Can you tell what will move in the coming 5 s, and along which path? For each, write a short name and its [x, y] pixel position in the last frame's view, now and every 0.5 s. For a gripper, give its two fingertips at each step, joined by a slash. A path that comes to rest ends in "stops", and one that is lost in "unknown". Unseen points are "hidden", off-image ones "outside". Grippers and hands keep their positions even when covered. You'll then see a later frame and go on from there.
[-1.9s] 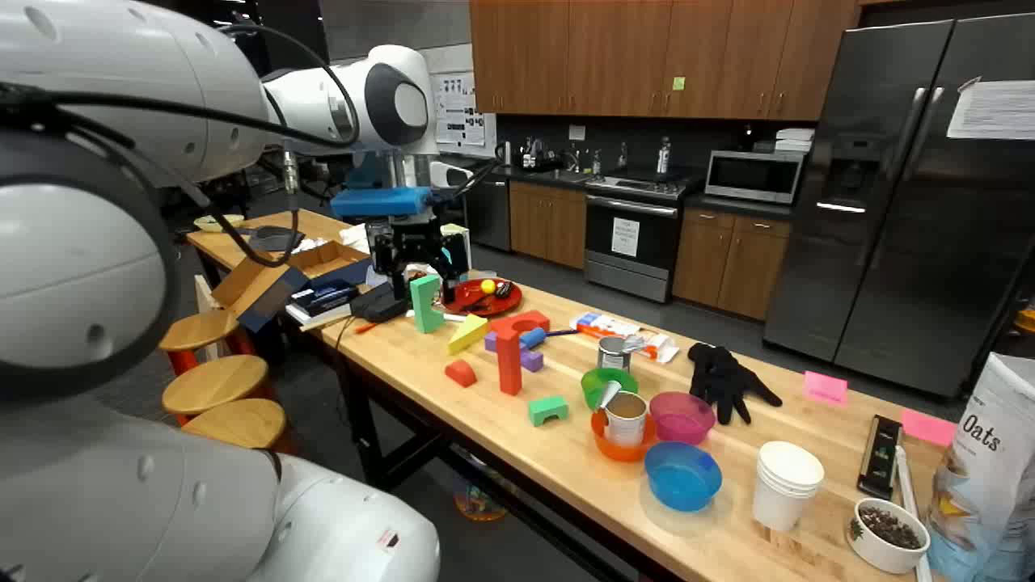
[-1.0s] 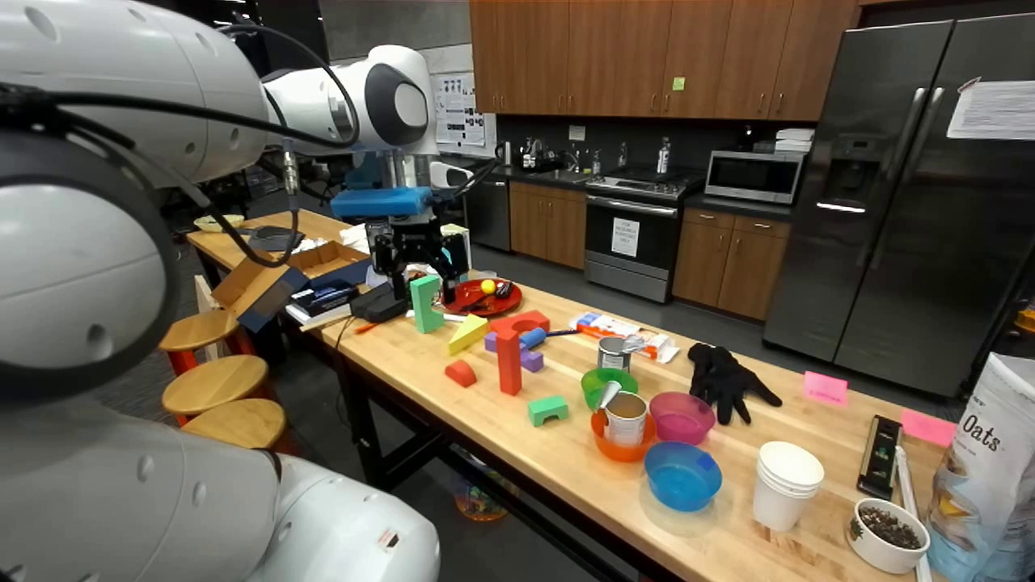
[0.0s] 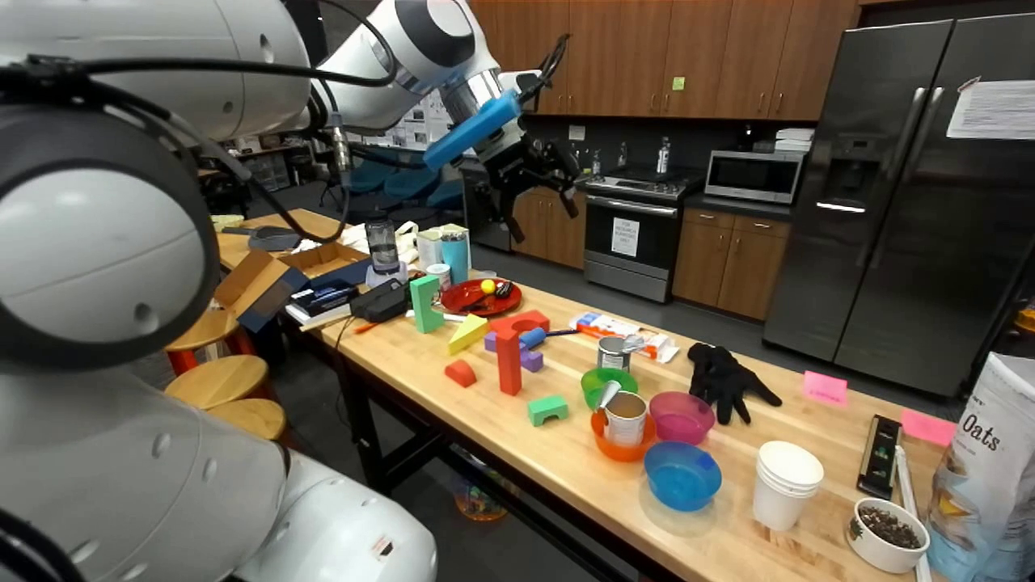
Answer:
gripper: [576, 220]/[526, 243] [603, 186]/[558, 213] [590, 189]/[549, 209] [559, 210]/[517, 222] [546, 232]/[506, 238] [536, 257]/[497, 256] [513, 276]/[475, 269] [484, 301]/[448, 286] [485, 309]/[448, 293] [471, 318]/[438, 295] [452, 334]/[430, 302]

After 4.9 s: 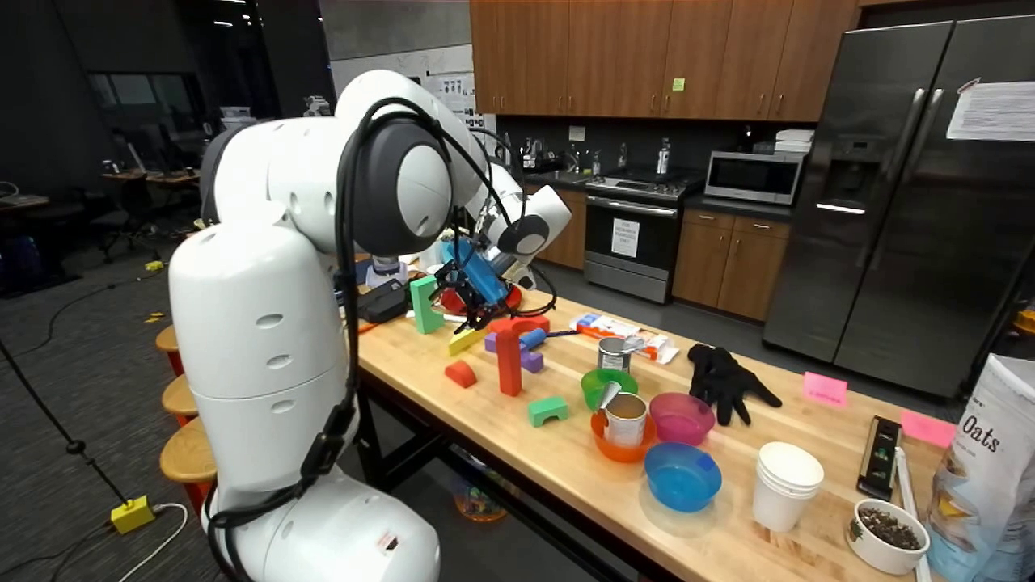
gripper: [455, 332]/[432, 301] [438, 344]/[425, 310] [430, 340]/[425, 308] [430, 340]/[425, 309] [430, 340]/[425, 309] [430, 340]/[425, 309] [429, 341]/[425, 309] [429, 344]/[431, 317] [438, 345]/[449, 324] stops

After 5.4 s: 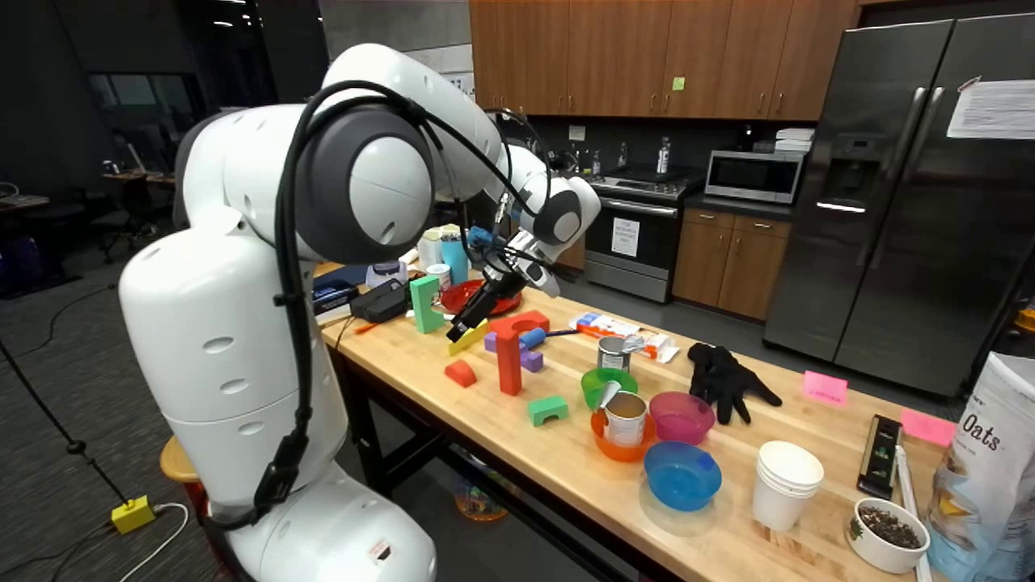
gripper: [450, 340]/[453, 327] [482, 343]/[469, 330] [524, 337]/[494, 327] [554, 322]/[516, 317] [556, 326]/[517, 320] [553, 328]/[515, 322] [557, 330]/[520, 326] [569, 308]/[533, 308] [576, 278]/[541, 283] [557, 277]/[523, 282] [528, 296]/[494, 296]

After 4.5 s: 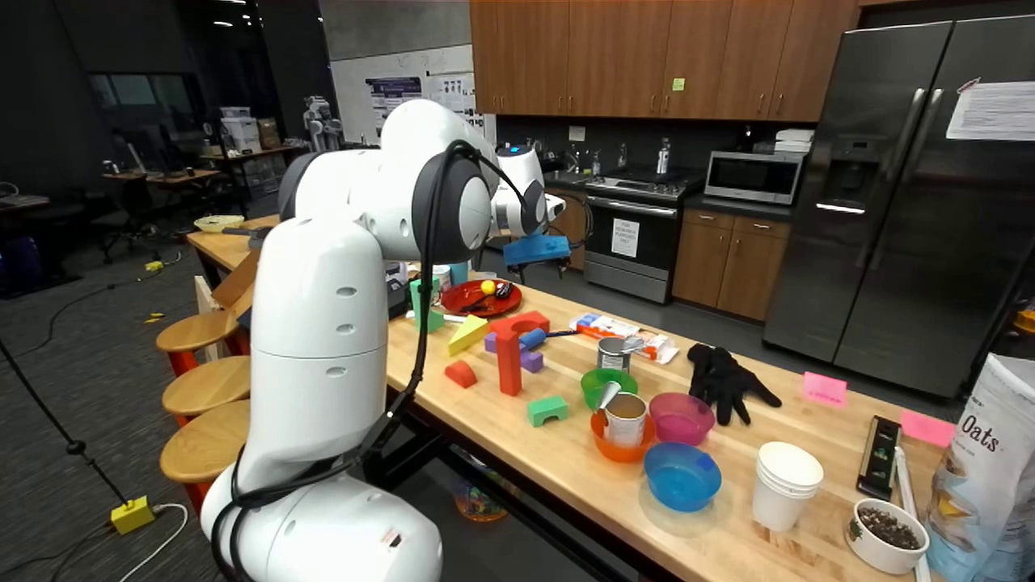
long red rectangular block: [509, 362] [509, 362] [509, 362] [509, 362] [509, 362] [509, 362] [503, 373] [495, 402] [492, 419] stops
gripper: [560, 277]/[525, 281] [529, 294]/[495, 294] [525, 306]/[490, 305] [514, 310]/[480, 306] [505, 321]/[471, 315] [499, 338]/[465, 329] [477, 361]/[441, 346] [495, 358]/[456, 344] [506, 353]/[467, 339] [511, 361]/[474, 347] [502, 369]/[467, 354]

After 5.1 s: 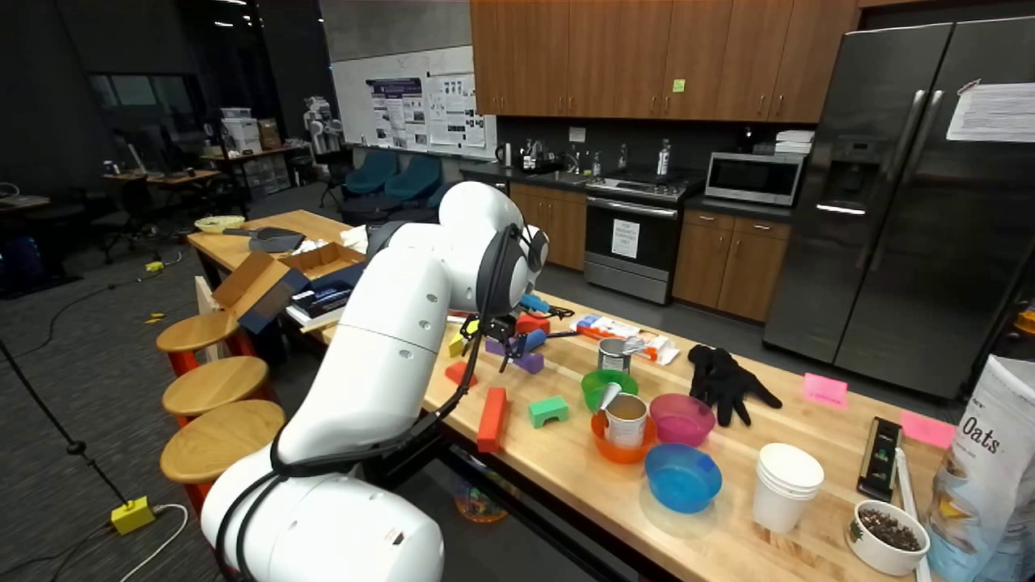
gripper: [498, 371]/[463, 356] [498, 370]/[463, 355] [521, 358]/[485, 347] [538, 348]/[501, 341] [558, 334]/[522, 335] [565, 313]/[533, 320] [552, 314]/[522, 318] [543, 323]/[512, 325] [544, 318]/[513, 320] [542, 314]/[512, 315] [535, 312]/[505, 314]

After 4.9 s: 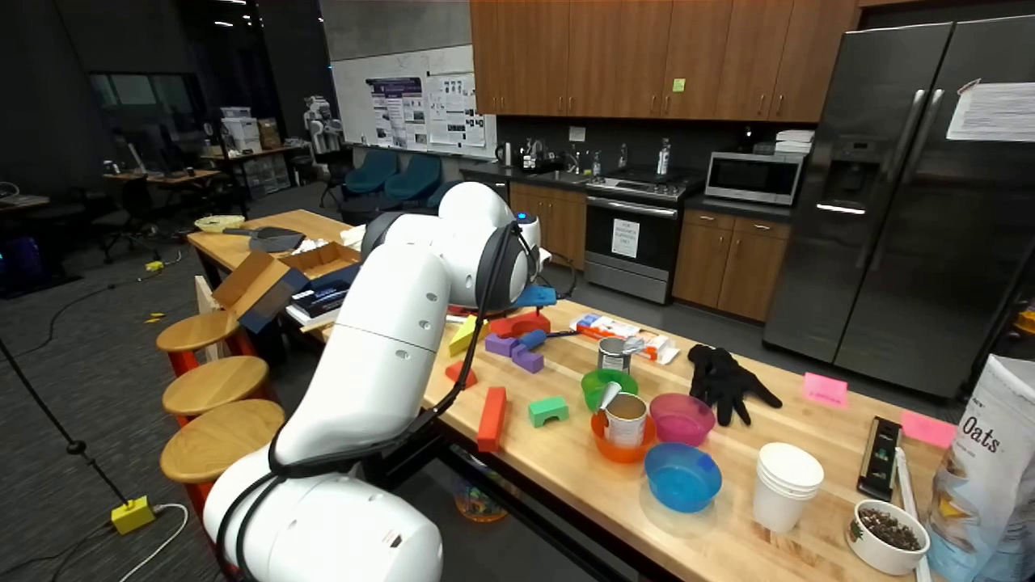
red arch block: [519, 327] [518, 327] [513, 329] [507, 339] [509, 348] stops
small purple block: [500, 344] [500, 344] [495, 346] [485, 353] stops
blue cylinder block: [532, 338] [532, 338] [535, 340] [546, 349] [557, 356] stops
gripper: [536, 312]/[506, 314] [529, 315]/[500, 316] [520, 319]/[490, 317] [518, 332]/[487, 324] [519, 348]/[486, 337] [542, 354]/[508, 347] [550, 348]/[516, 342] [537, 350]/[502, 345] [525, 357]/[491, 352] [535, 358]/[499, 363] [548, 334]/[518, 353]

